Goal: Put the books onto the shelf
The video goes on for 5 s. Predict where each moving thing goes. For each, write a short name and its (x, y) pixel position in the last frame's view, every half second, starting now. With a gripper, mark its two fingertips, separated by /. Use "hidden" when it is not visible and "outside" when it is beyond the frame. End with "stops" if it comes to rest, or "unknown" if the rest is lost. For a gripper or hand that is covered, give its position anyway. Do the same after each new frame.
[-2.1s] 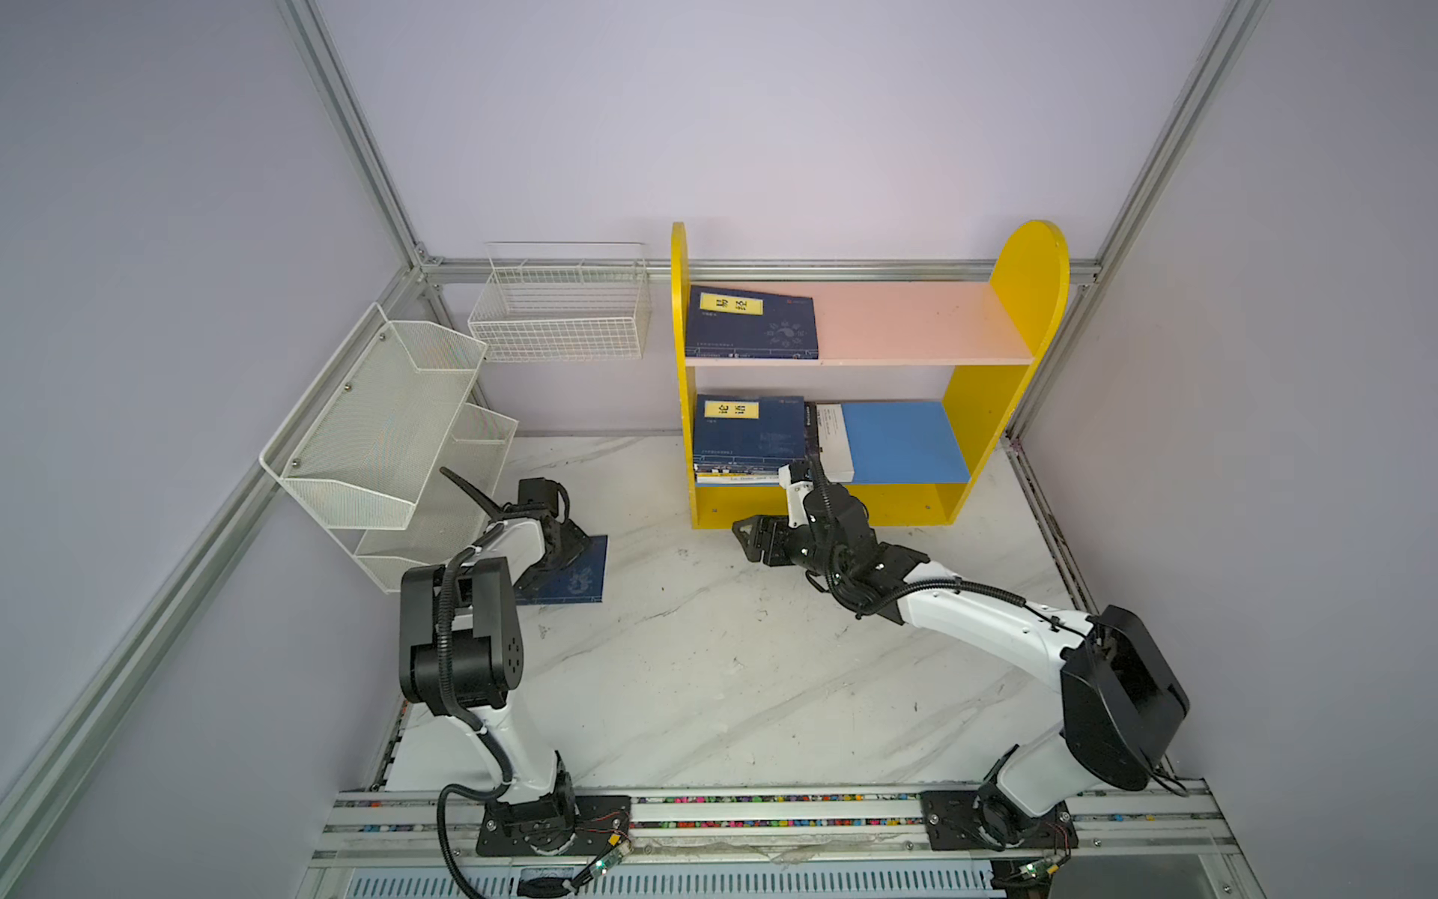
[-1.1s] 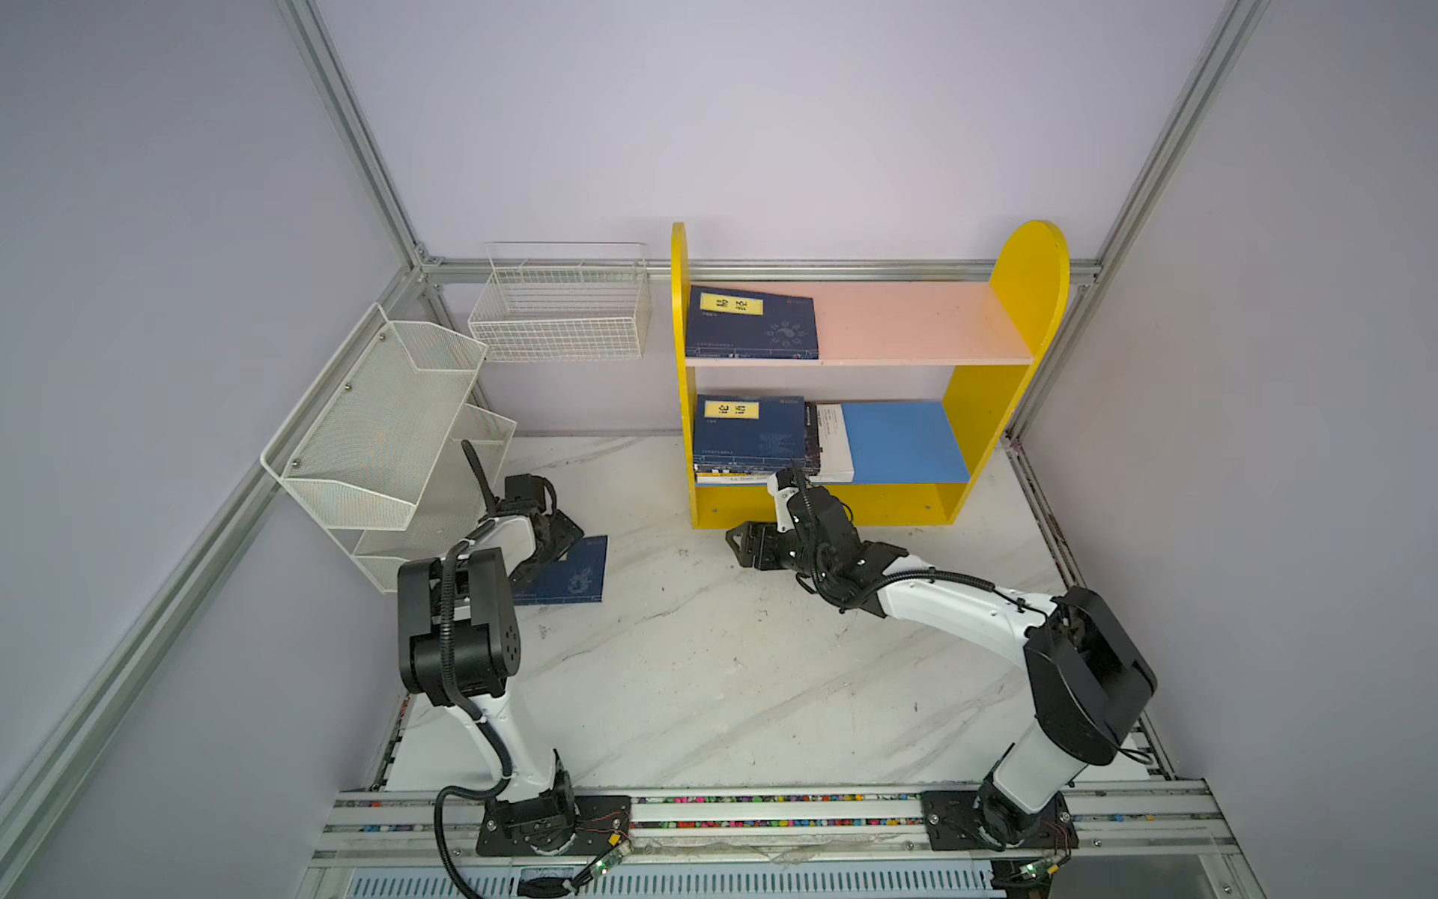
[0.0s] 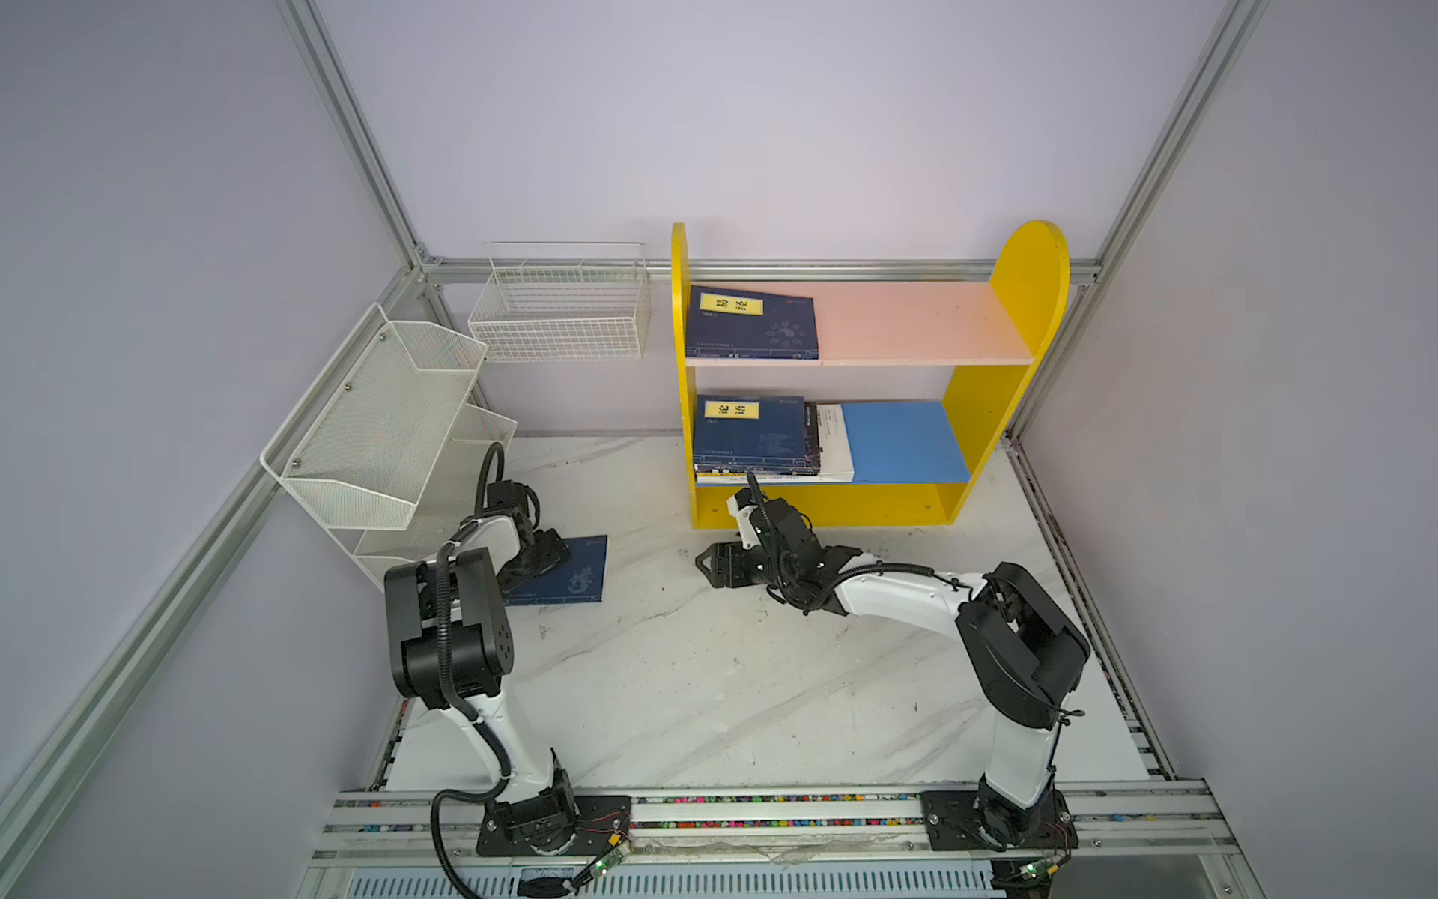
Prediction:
dark blue book with yellow label: (557, 569) (558, 570) (559, 571) (592, 567) (643, 560) (661, 562) (661, 562) (664, 568) (669, 569) (675, 563) (679, 560)
robot's left gripper: (508, 591)/(554, 562) (498, 606)/(546, 577) (497, 605)/(546, 579) (524, 591)/(575, 573) (591, 593)/(642, 585) (599, 590)/(651, 577) (605, 598)/(653, 577) (620, 599)/(661, 571) (625, 598)/(665, 570) (637, 587)/(677, 562) (634, 583)/(674, 558)
robot's right gripper: (696, 562)/(729, 558) (681, 566)/(713, 561) (680, 571)/(712, 565) (672, 577)/(701, 572) (679, 577)/(708, 575) (696, 579)/(727, 578) (694, 560)/(725, 556) (701, 571)/(710, 571) (706, 583)/(720, 581) (712, 567)/(731, 565) (725, 565)/(727, 565)

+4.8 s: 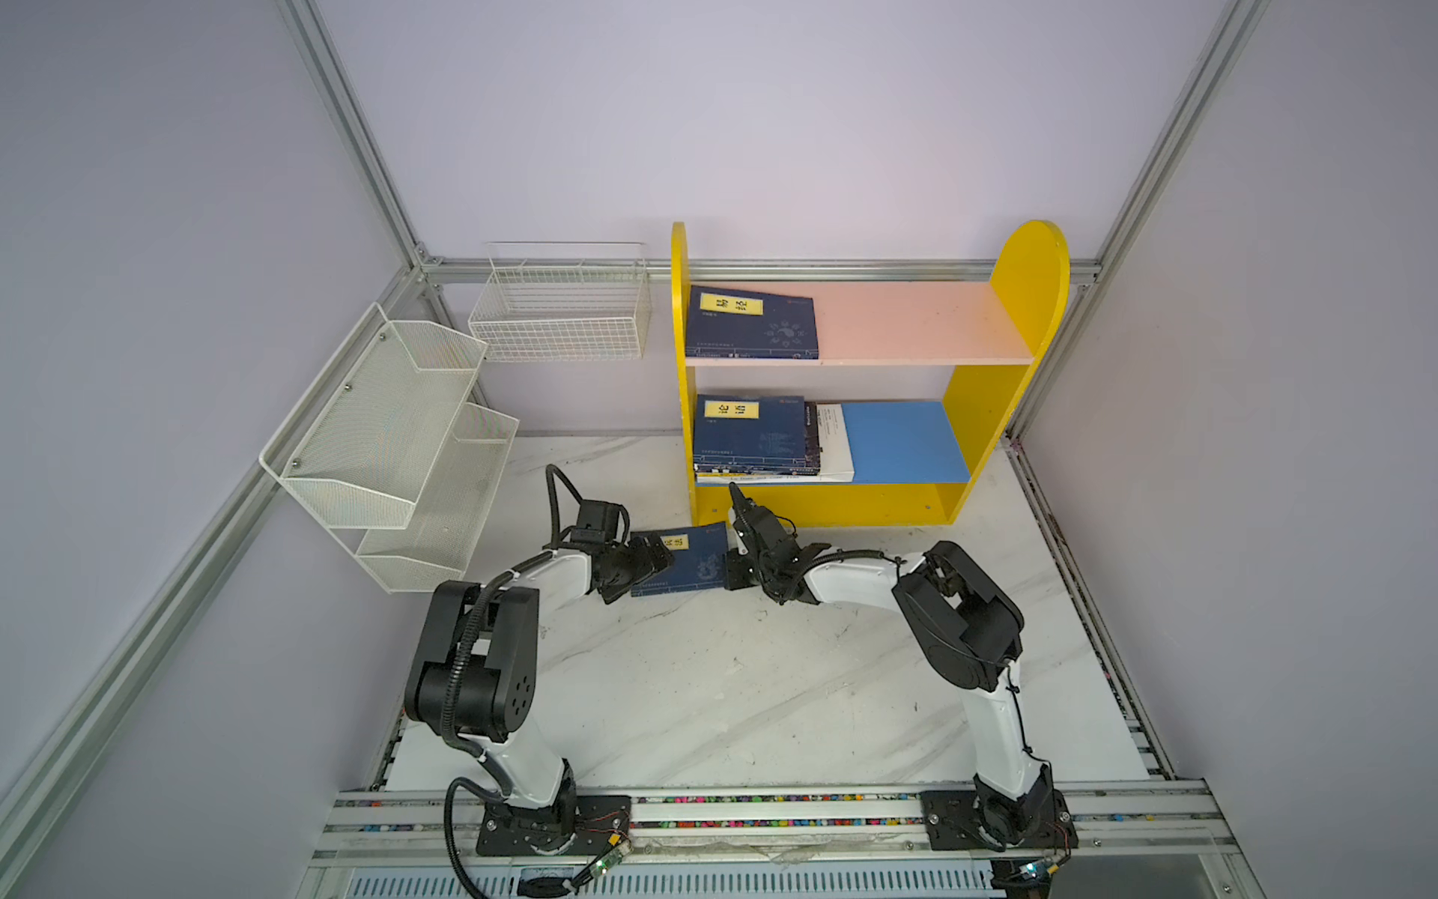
dark blue book with yellow label: (679, 560) (679, 561) (679, 563) (679, 564) (674, 566) (673, 573) (694, 586) (701, 592) (705, 588) (710, 585) (716, 584)
robot's left gripper: (635, 583)/(674, 558) (625, 585)/(668, 558) (617, 609)/(659, 577) (613, 611)/(654, 578) (619, 591)/(659, 560) (618, 594)/(658, 562) (622, 611)/(663, 579) (644, 624)/(678, 587) (659, 612)/(687, 577) (645, 612)/(680, 577) (673, 608)/(704, 573)
robot's right gripper: (724, 566)/(727, 565) (729, 556)/(731, 557) (734, 556)/(748, 561) (717, 543)/(737, 547) (701, 554)/(714, 556) (707, 562)/(710, 562) (738, 575)/(740, 576) (741, 582)/(742, 584) (744, 579)/(745, 581) stops

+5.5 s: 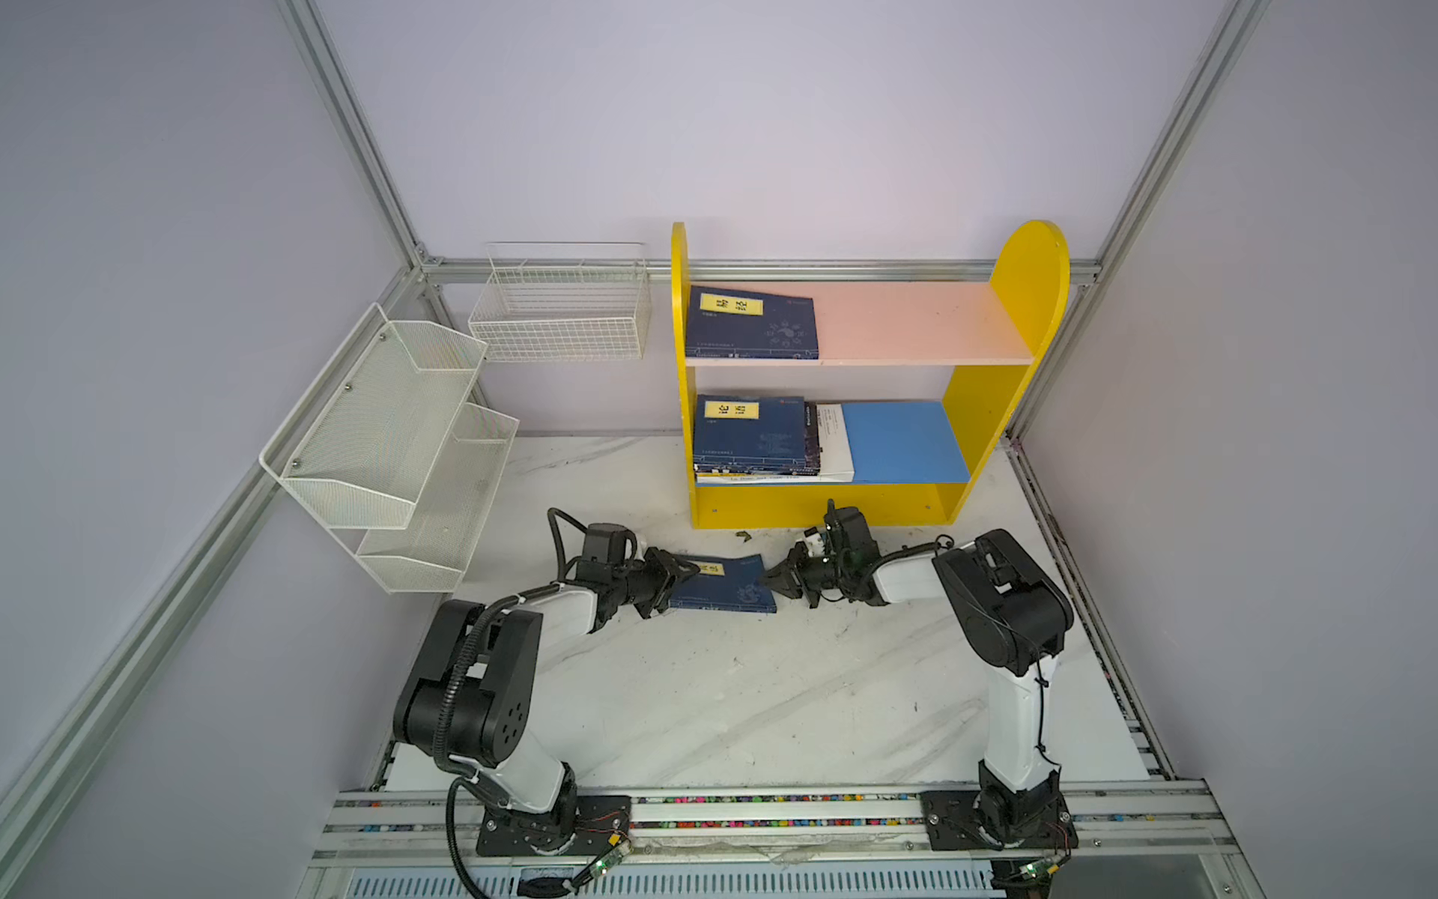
dark blue book with yellow label: (721, 582) (717, 553) (719, 460) (735, 395) (748, 368) (754, 351) (763, 311) (768, 284) (757, 304) stops
robot's left gripper: (689, 586)/(699, 569) (689, 568)/(691, 565) (688, 450)/(690, 448) (698, 369)/(699, 367) (711, 356)/(711, 354) (706, 357)/(707, 355) (675, 355)/(683, 338) (570, 364)/(597, 345) (578, 380)/(603, 357) (583, 382)/(606, 359) (588, 394)/(609, 368)
robot's right gripper: (758, 581)/(759, 583) (761, 551)/(774, 572) (787, 448)/(808, 474) (807, 410)/(811, 425) (800, 416)/(797, 422) (796, 405)/(794, 408) (795, 392)/(793, 394) (812, 312)/(812, 316) (794, 330)/(796, 335) stops

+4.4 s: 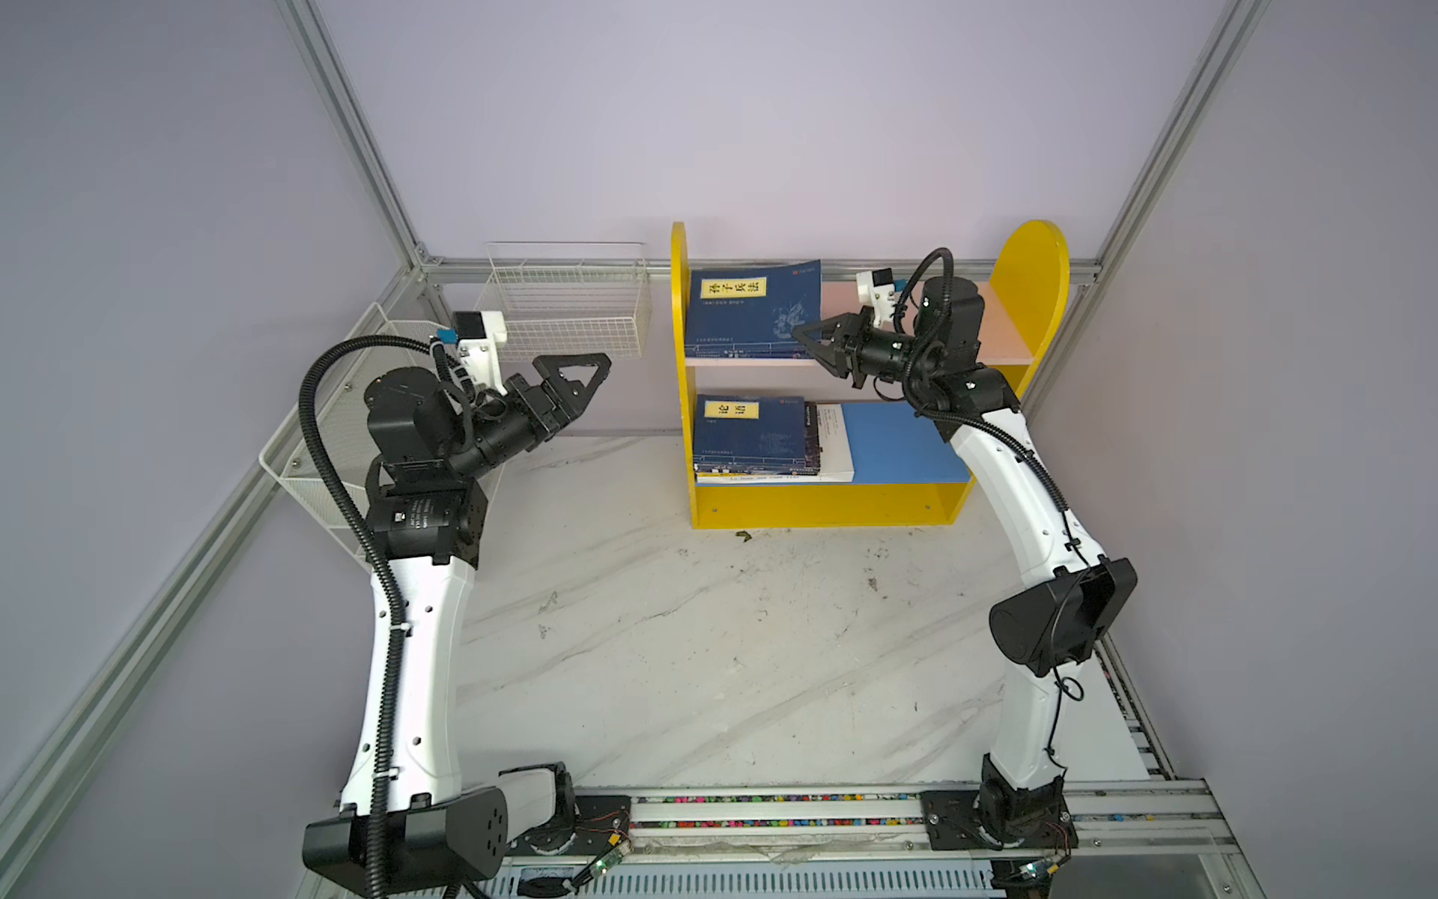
robot's left gripper: (583, 383)/(606, 359) (587, 393)/(608, 368) (589, 396)/(609, 370) (592, 398)/(610, 372) (594, 402)/(612, 375) (592, 413)/(614, 383) (551, 533)/(595, 503) (506, 587)/(560, 559) (516, 572)/(570, 551) (539, 568)/(594, 556) (539, 565)/(594, 554)
robot's right gripper: (793, 333)/(794, 338) (796, 325)/(802, 335) (798, 324)/(819, 340) (808, 335)/(830, 344) (799, 333)/(814, 339) (781, 325)/(833, 337) (912, 410)/(976, 428) (934, 513)/(993, 542) (936, 530)/(991, 560) (956, 535)/(1011, 562) (921, 530)/(975, 542)

